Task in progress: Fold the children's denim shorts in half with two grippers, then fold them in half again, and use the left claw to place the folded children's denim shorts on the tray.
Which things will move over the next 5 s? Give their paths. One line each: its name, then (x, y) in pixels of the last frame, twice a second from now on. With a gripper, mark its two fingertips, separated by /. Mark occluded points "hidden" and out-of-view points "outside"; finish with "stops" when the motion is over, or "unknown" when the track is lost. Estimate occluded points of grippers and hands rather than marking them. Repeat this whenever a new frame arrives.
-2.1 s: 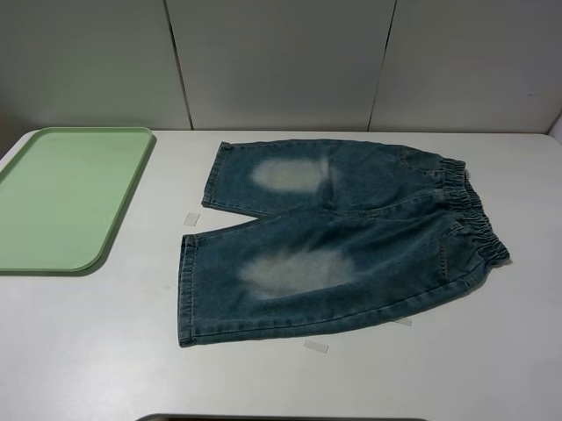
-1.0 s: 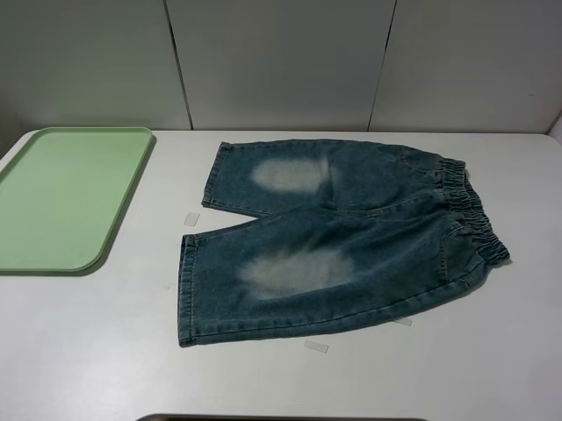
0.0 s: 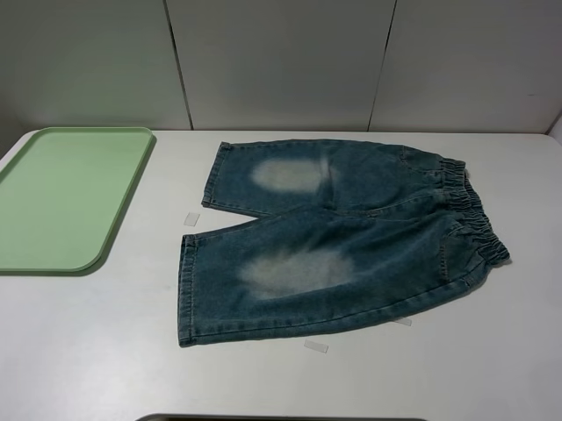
left gripper: outside outside outside outside (80, 305)/(52, 229) (110, 299)/(87, 233) (136, 301)/(118, 239) (156, 316)/(146, 249) (175, 331)/(174, 260) (192, 314)/(193, 249) (197, 308)/(197, 245)
right gripper: outside outside outside outside (550, 335)/(527, 258) (524, 327)/(507, 244) (504, 320)/(490, 236) (495, 316)/(479, 239) (486, 312)/(467, 242) (488, 314)/(460, 237) (490, 300)/(459, 231)

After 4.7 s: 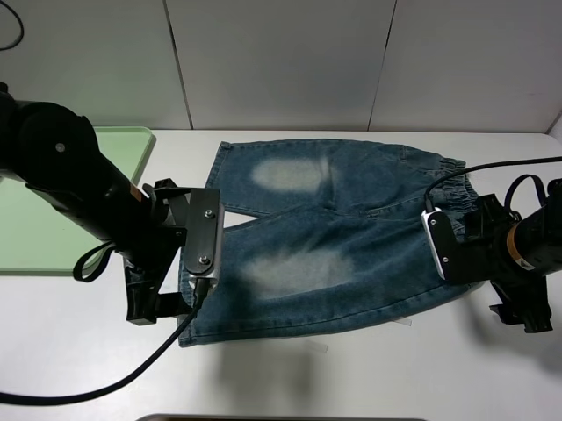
blue denim shorts: (332, 239) (332, 239) (332, 239) (332, 239) (332, 239) (333, 241) (334, 243) (335, 240) (337, 217) (339, 200) (340, 189)
left gripper: (194, 310)/(194, 246) (198, 307)/(198, 244) (201, 321)/(206, 250) (203, 348)/(216, 262) (205, 375)/(227, 275) (213, 386)/(235, 290) (223, 371)/(236, 309) (225, 328)/(229, 318) (220, 283)/(222, 275) (217, 222)/(218, 215) (222, 171)/(222, 164)
right gripper: (489, 307)/(462, 233) (491, 296)/(458, 230) (490, 287)/(459, 232) (487, 279)/(465, 240) (484, 271)/(471, 247) (482, 266)/(475, 252) (481, 265)/(477, 254) (484, 258)/(480, 248) (496, 221)/(494, 213) (491, 179)/(489, 171) (485, 149)/(483, 142)

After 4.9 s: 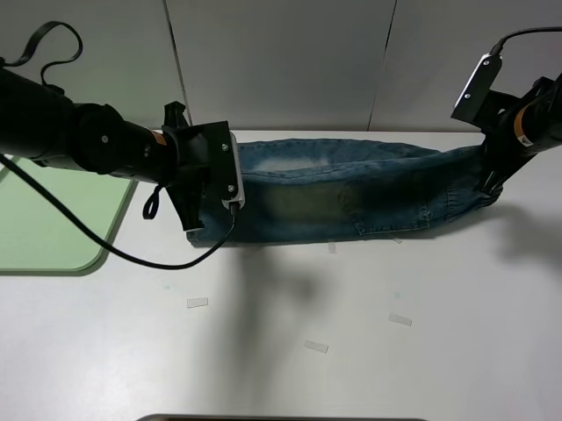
blue denim shorts: (339, 192) (345, 177) stops
left gripper: (220, 179)/(220, 172) (229, 147)/(229, 140) (235, 142)/(233, 133) (236, 138)/(230, 121) (237, 92)/(225, 62) outside outside outside outside outside outside
right gripper: (484, 152)/(481, 145) (491, 141)/(488, 134) (484, 146)/(480, 140) (480, 136)/(472, 129) (498, 85)/(485, 77) outside outside outside outside outside outside

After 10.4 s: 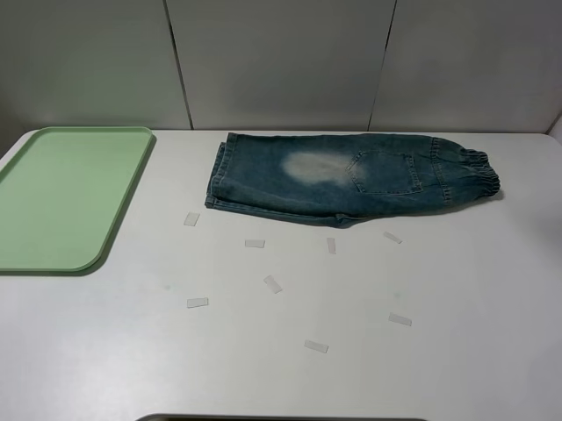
blue denim shorts: (349, 178) (349, 178) (349, 178) (349, 178) (345, 178) (341, 178) (340, 180) (343, 184) (412, 203) (415, 204) (391, 202)
right gripper: outside (533, 95)/(470, 82) (526, 134)/(469, 119) (513, 161)/(462, 147) (493, 168)/(452, 156) (471, 171)/(441, 161) (459, 175)/(440, 168) (462, 181)/(454, 179) (539, 175)/(532, 171) (511, 153)/(504, 151) (433, 147)/(425, 144)

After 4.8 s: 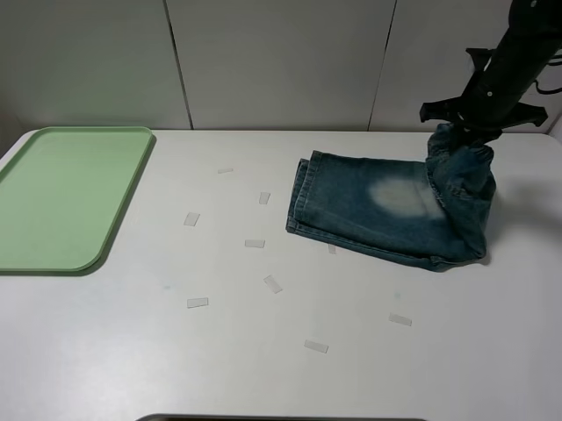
blue denim shorts: (400, 203) (380, 201) (362, 201) (357, 206) (351, 210) (349, 210) (347, 210) stops
right gripper: (460, 147)/(452, 146) (403, 146)/(395, 143) (371, 153)/(363, 150) (363, 161)/(355, 158) (355, 169)/(347, 167) (340, 167)/(317, 167) (326, 164)/(287, 167) (311, 161)/(258, 167) (371, 123)/(313, 132) (461, 85)/(393, 96) outside

